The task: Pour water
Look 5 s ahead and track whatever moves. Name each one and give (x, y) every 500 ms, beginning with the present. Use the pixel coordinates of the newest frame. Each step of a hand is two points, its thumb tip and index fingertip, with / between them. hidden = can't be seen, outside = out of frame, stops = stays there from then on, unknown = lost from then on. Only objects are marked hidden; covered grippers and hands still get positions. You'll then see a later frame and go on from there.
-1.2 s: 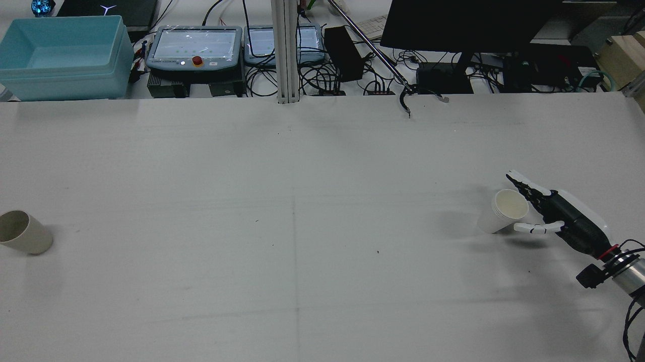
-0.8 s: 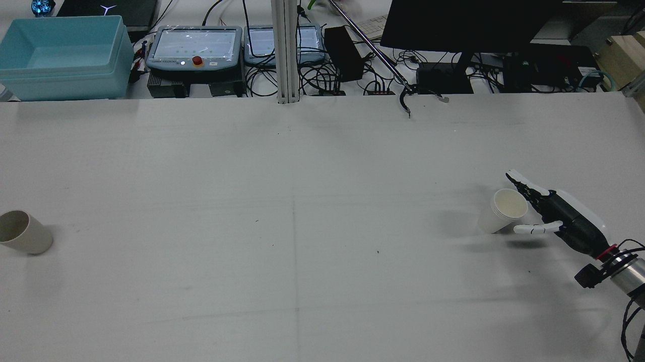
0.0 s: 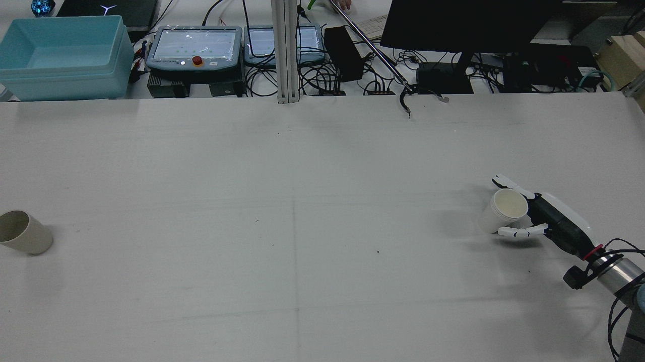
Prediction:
white paper cup: (503, 211) (491, 206) (499, 189) (509, 173) (517, 163) (520, 160) (525, 156) (527, 156) (529, 156) (534, 156) (542, 152)
left robot hand: outside outside outside outside outside (0, 270)/(18, 185) (0, 271)/(23, 188) (0, 273)/(33, 187) (6, 275)/(43, 189) (14, 274)/(52, 191) (27, 260)/(58, 190)
right robot hand: (498, 231)/(492, 179) (482, 224)/(473, 195) (488, 210)/(479, 180) (495, 196)/(489, 166) (500, 188)/(496, 158) (503, 186)/(498, 155) (508, 183)/(502, 151) (509, 182)/(503, 151) (512, 183)/(506, 151) (517, 182)/(511, 150) (525, 178)/(519, 146)

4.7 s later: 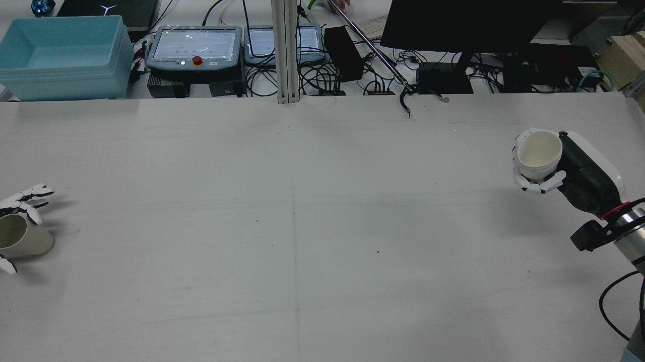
white paper cup: (536, 156) (546, 149) (567, 122) (609, 59) (617, 12) hidden (483, 10) (372, 51) (419, 42) (469, 31) (520, 21)
grey-beige cup: (22, 236) (27, 230) (49, 221) (100, 206) (151, 210) (221, 197) (284, 192) (297, 191) (268, 186) (238, 181) (209, 175)
left robot hand: (16, 273)/(54, 191) (33, 253)/(60, 189) (63, 236)/(83, 184) (116, 224)/(136, 173) (167, 231)/(186, 179) (238, 220)/(255, 168) (300, 215)/(317, 161) (314, 215)/(331, 161) (285, 209)/(304, 155) (255, 203)/(275, 148) (225, 196)/(247, 142)
right robot hand: (519, 182)/(513, 150) (528, 176)/(522, 144) (547, 153)/(542, 119) (586, 98)/(581, 61) (593, 51)/(583, 15) (557, 27)/(547, 2) (487, 46)/(472, 13) (376, 92)/(354, 40) (416, 82)/(398, 34) (459, 72)/(445, 28) (502, 62)/(493, 22)

